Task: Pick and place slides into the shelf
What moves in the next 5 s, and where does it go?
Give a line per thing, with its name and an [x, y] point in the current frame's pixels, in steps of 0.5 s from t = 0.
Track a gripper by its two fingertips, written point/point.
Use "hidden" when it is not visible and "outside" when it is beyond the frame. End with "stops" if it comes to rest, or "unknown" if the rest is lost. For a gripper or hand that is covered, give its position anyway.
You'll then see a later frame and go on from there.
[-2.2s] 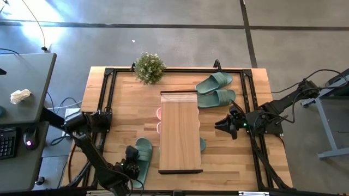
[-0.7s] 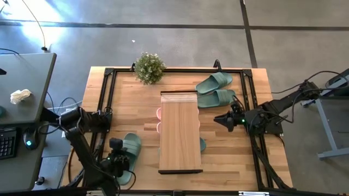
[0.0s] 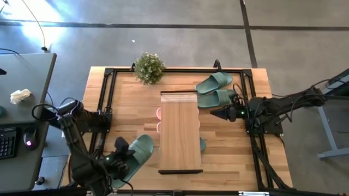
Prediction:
green slide sandal: [133, 161] [141, 152] [165, 139] [168, 140] [170, 138] [171, 137] [182, 136] [200, 135] [218, 133] [234, 138] [227, 146]
robot's left gripper: [135, 151]/[135, 151] [143, 144]/[143, 144] [167, 133]/[167, 133] [171, 134]/[171, 134] [173, 131]/[173, 131] [174, 132]/[173, 132] [172, 134]/[169, 137] [162, 131]/[157, 137] [158, 129]/[154, 135] [157, 128]/[153, 134] [155, 126]/[151, 132]
robot's right gripper: [210, 113]/[210, 112] [210, 115]/[209, 116] [202, 119]/[201, 120] [195, 122]/[195, 121] [189, 124]/[189, 124] [187, 124]/[188, 124] [187, 123]/[187, 123] [200, 117]/[200, 117] [231, 124]/[232, 124] [251, 127]/[251, 127] [238, 139]/[238, 139]

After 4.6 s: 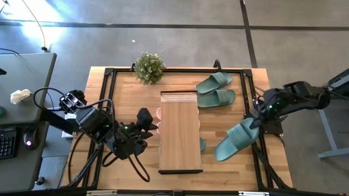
green slide sandal: [237, 139] [226, 147] [217, 155] [211, 158] [206, 161] [202, 162] [200, 162] stops
robot's left gripper: [157, 128]/[153, 134] [154, 126]/[150, 132] [153, 125]/[149, 131] [141, 138]/[136, 144] [145, 152]/[141, 158] [153, 153]/[151, 160] [155, 153]/[153, 160] [160, 153]/[159, 160] [162, 144]/[161, 151] [160, 145]/[160, 152] [160, 147]/[159, 153]
robot's right gripper: [250, 128]/[250, 128] [236, 139]/[237, 139] [232, 147]/[232, 147] [227, 152]/[227, 152] [223, 156]/[224, 156] [218, 159]/[218, 159] [217, 158]/[217, 158] [216, 157]/[216, 157] [215, 157]/[216, 157] [213, 158]/[216, 158] [212, 156]/[217, 156]

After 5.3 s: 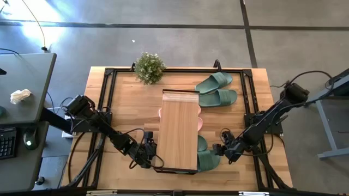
green slide sandal: [198, 162] [198, 162] [198, 162] [197, 162] [191, 162] [187, 162] [185, 161] [183, 161] stops
robot's right gripper: [215, 154]/[220, 154] [226, 155]/[230, 153] [228, 156]/[228, 156] [220, 156]/[220, 156] [216, 157]/[216, 157] [209, 161]/[209, 161] [205, 160]/[205, 160] [205, 160]/[205, 160] [210, 152]/[210, 152] [209, 142]/[209, 142] [208, 143]/[208, 143]

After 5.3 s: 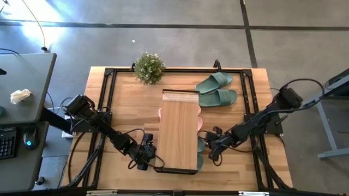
robot's left gripper: [157, 150]/[156, 157] [157, 150]/[156, 156] [152, 143]/[151, 150] [147, 136]/[147, 143] [147, 135]/[147, 141] [148, 133]/[148, 140] [146, 133]/[145, 139] [139, 126]/[138, 133] stops
robot's right gripper: [205, 146]/[205, 146] [204, 145]/[204, 145] [204, 143]/[204, 143] [208, 140]/[208, 140] [217, 130]/[217, 130] [220, 110]/[220, 110] [219, 105]/[219, 105] [215, 103]/[215, 103] [215, 93]/[217, 91] [218, 93]/[222, 91] [218, 95]/[222, 93]

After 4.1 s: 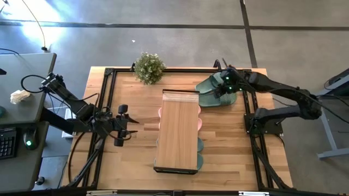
green slide sandal: [216, 99] [216, 99] [216, 99] [216, 99] [218, 99] [221, 99] [221, 98] [222, 96] [224, 94] [220, 93] [211, 91]
robot's left gripper: [139, 124]/[138, 131] [140, 124]/[139, 131] [139, 124]/[139, 131] [139, 124]/[138, 131] [139, 124]/[138, 131] [139, 124]/[138, 131] [139, 123]/[139, 131] [140, 123]/[139, 130] [141, 120]/[141, 127] [144, 118]/[144, 126] [145, 111]/[146, 119]
robot's right gripper: [215, 90]/[218, 88] [218, 94]/[222, 91] [218, 96]/[222, 93] [219, 96]/[222, 93] [222, 97]/[226, 95] [225, 98]/[228, 96] [227, 95]/[228, 95] [231, 93]/[231, 93] [231, 93]/[231, 93] [229, 95]/[229, 95] [221, 85]/[221, 85]

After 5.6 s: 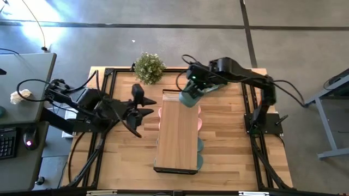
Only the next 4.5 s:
green slide sandal: [200, 90] [194, 94] [188, 97] [183, 100] [183, 100] [183, 100] [180, 102] [176, 104] [173, 108] [173, 114]
robot's left gripper: [156, 103]/[154, 110] [165, 104]/[162, 110] [170, 112]/[167, 117] [174, 110]/[170, 116] [172, 110]/[171, 111] [171, 110]/[170, 111] [169, 109]/[168, 111] [165, 113]/[164, 115] [158, 117]/[157, 119] [156, 123]/[155, 124]
robot's right gripper: [199, 83]/[199, 83] [186, 90]/[186, 90] [185, 90]/[185, 90] [185, 91]/[185, 91] [184, 91]/[184, 91] [184, 93]/[185, 92] [186, 91]/[189, 85] [201, 81]/[205, 77] [209, 89]/[212, 87] [205, 102]/[204, 104]

